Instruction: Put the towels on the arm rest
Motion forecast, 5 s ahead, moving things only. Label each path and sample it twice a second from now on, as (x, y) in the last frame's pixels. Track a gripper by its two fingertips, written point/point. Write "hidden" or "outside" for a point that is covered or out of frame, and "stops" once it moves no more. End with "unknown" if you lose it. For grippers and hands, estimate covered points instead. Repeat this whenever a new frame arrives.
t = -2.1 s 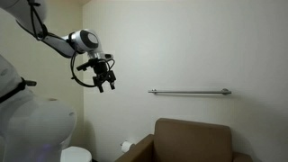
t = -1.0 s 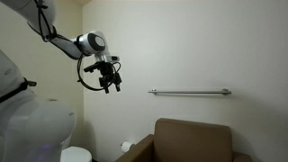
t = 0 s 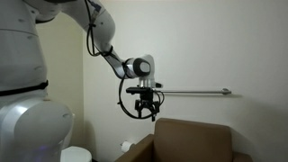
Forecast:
gripper: (153, 121)/(141, 119) (152, 130)/(140, 127) (155, 133)/(143, 129) (173, 139)/(160, 135) (181, 150)/(168, 145) outside/(162, 160) outside outside outside outside outside

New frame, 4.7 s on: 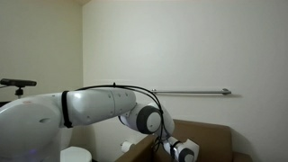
grey towel: hidden hidden hidden hidden (178, 160) (174, 157) (171, 148) (159, 140) (147, 131) (139, 134) (136, 141)
gripper: outside outside outside outside outside (176, 151)/(174, 151) (171, 136)/(170, 135) (162, 122)/(160, 122) (147, 114)/(145, 114) (139, 117)/(137, 117) (136, 125)/(134, 126)

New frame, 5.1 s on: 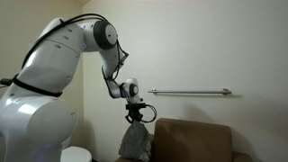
grey towel: (135, 144) (135, 147) stops
gripper: (136, 128)/(134, 129) (137, 137)/(135, 137) (137, 142)/(136, 142) (139, 142)/(135, 142) (143, 139)/(134, 139) (146, 130)/(137, 132) (147, 124)/(138, 127) (164, 127)/(153, 130) (192, 141)/(177, 141) (191, 141)/(176, 141) (191, 143)/(177, 143)

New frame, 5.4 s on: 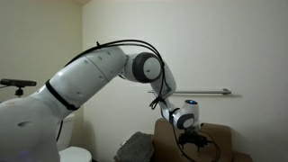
gripper: (198, 151)/(184, 149) outside outside outside outside outside outside outside outside outside outside

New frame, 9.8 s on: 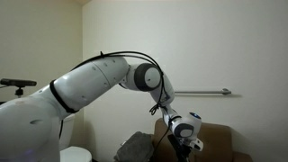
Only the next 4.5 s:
light blue towel: hidden hidden hidden (191, 156) (196, 142) (179, 131) (155, 128) (150, 127) (148, 128) (146, 128)
gripper: outside outside (181, 158)/(181, 157) (191, 137)/(191, 136) (193, 116)/(193, 115) (174, 102)/(174, 102) (152, 108)/(152, 108) (144, 105)/(144, 105) (140, 105)/(140, 105) (137, 109)/(137, 109)

